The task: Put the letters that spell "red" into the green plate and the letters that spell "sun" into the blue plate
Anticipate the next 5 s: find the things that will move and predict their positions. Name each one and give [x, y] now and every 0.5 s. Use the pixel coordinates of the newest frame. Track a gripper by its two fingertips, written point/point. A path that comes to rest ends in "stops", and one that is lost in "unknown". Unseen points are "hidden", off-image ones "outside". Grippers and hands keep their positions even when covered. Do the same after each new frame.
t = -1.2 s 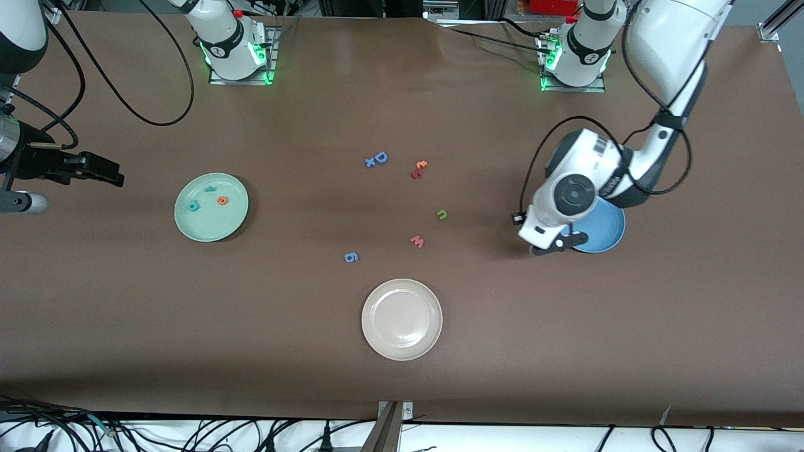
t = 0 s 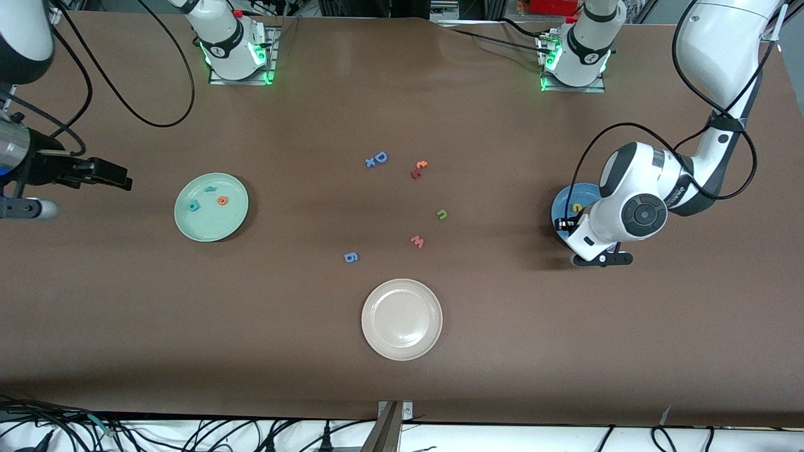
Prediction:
robot's left gripper: [562, 225]/[586, 225] [493, 227]/[526, 221] [437, 214]/[465, 201] [436, 220]/[462, 204] [432, 217]/[457, 202] [433, 214]/[453, 203] [435, 216]/[453, 206] [435, 219]/[451, 209] stops

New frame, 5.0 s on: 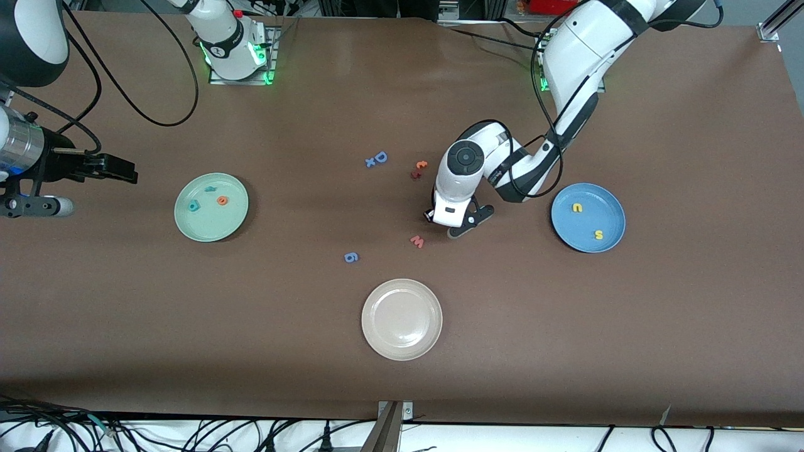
robot's left gripper: [439, 218]/[447, 213] [440, 217]/[448, 212] [464, 220]/[473, 215] [519, 223]/[529, 220] [570, 213]/[581, 212] [580, 213]/[599, 211] [590, 217]/[627, 211] [622, 209]/[663, 198] [654, 200]/[695, 185] [674, 182]/[718, 169] [683, 189]/[727, 175]

